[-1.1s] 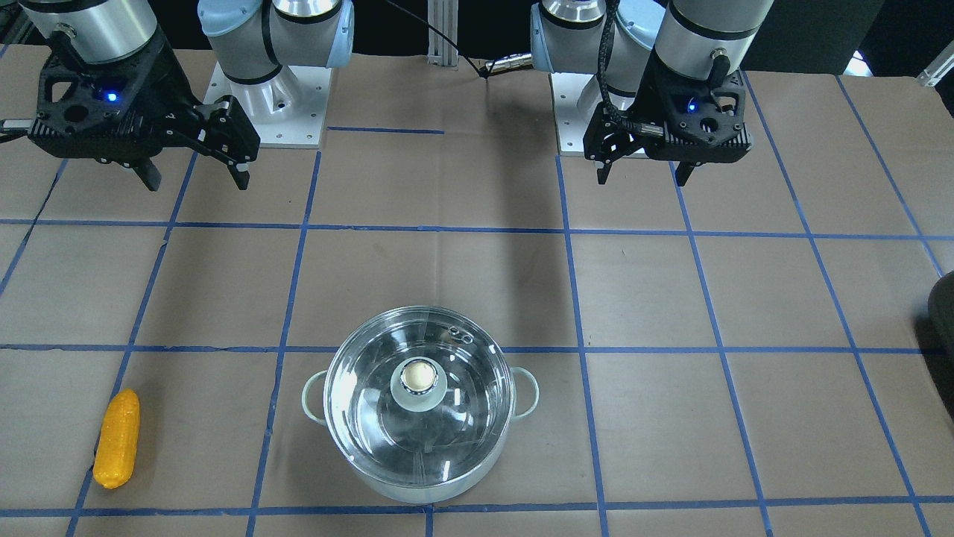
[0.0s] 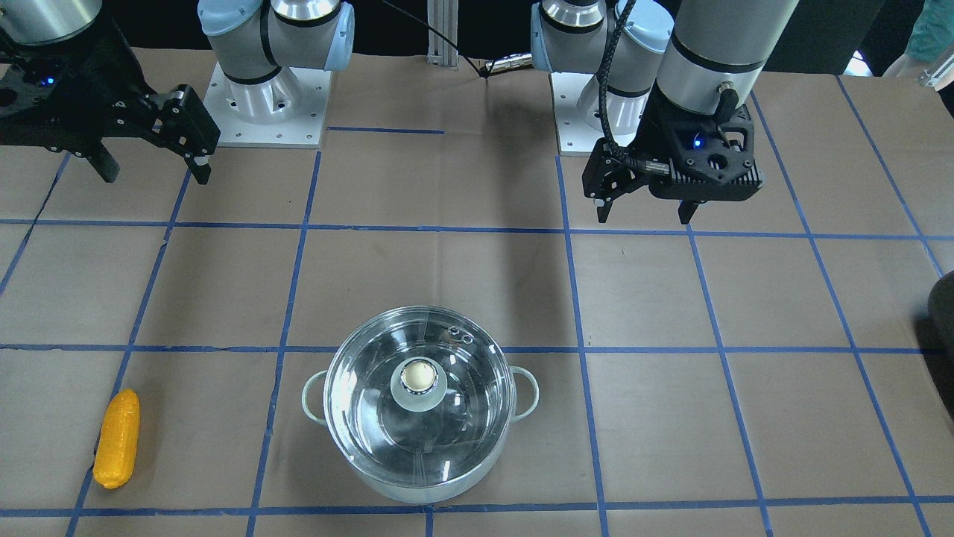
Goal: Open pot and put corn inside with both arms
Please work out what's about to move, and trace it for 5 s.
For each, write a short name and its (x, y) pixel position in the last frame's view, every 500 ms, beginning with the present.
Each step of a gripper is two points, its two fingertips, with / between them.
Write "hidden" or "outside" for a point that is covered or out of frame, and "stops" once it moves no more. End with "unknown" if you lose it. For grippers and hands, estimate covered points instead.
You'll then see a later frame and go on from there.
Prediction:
yellow corn cob: (116, 437) (116, 437) (118, 437) (123, 437) (128, 437) (148, 414) (168, 391) (277, 395) (386, 399) (419, 405) (420, 410)
glass pot lid: (419, 394) (419, 394) (419, 394) (419, 394) (419, 394) (420, 392) (422, 389) (531, 403) (641, 417) (669, 425) (666, 430)
robot's left gripper: (675, 222)/(601, 221) (548, 313)/(471, 309) (473, 360)/(400, 359) (457, 374)/(387, 374) (453, 378)/(383, 377) (434, 391)/(395, 390) (443, 375)/(403, 374) (585, 373)/(545, 371) (694, 411)/(661, 409) (694, 423)/(664, 421) (714, 416)/(656, 414)
robot's right gripper: (205, 182)/(120, 181) (155, 264)/(71, 264) (148, 406)/(76, 414) (162, 443)/(100, 451) (149, 447)/(121, 451) (129, 424)/(101, 427) (190, 400)/(160, 402) (344, 385)/(315, 386) (428, 397)/(401, 396) (439, 410)/(414, 410) (451, 403)/(391, 403)

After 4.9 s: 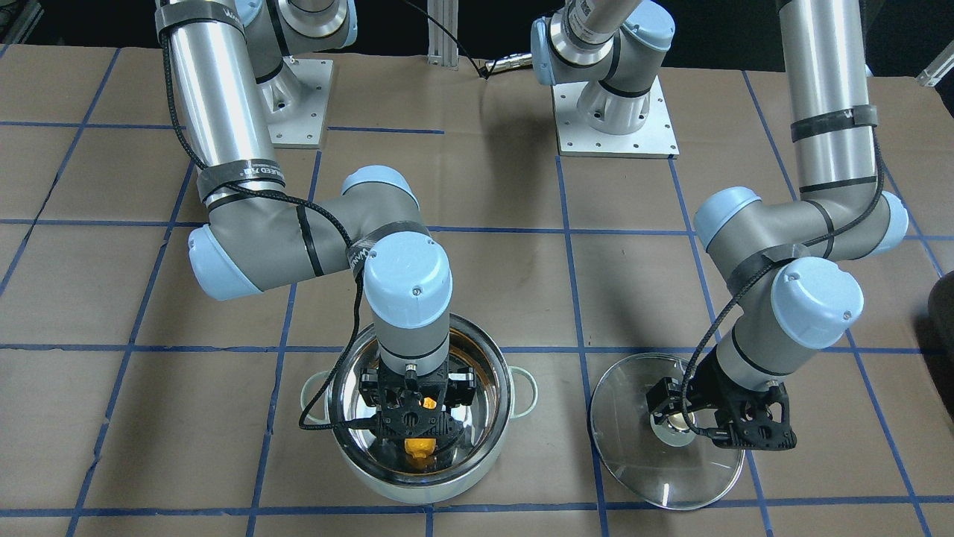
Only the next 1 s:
robot's left gripper: (711, 421)/(657, 419) (698, 371)/(636, 373) (669, 262)/(597, 260)
robot's right gripper: (448, 410)/(401, 410) (423, 359)/(353, 359) (331, 249)/(255, 245)

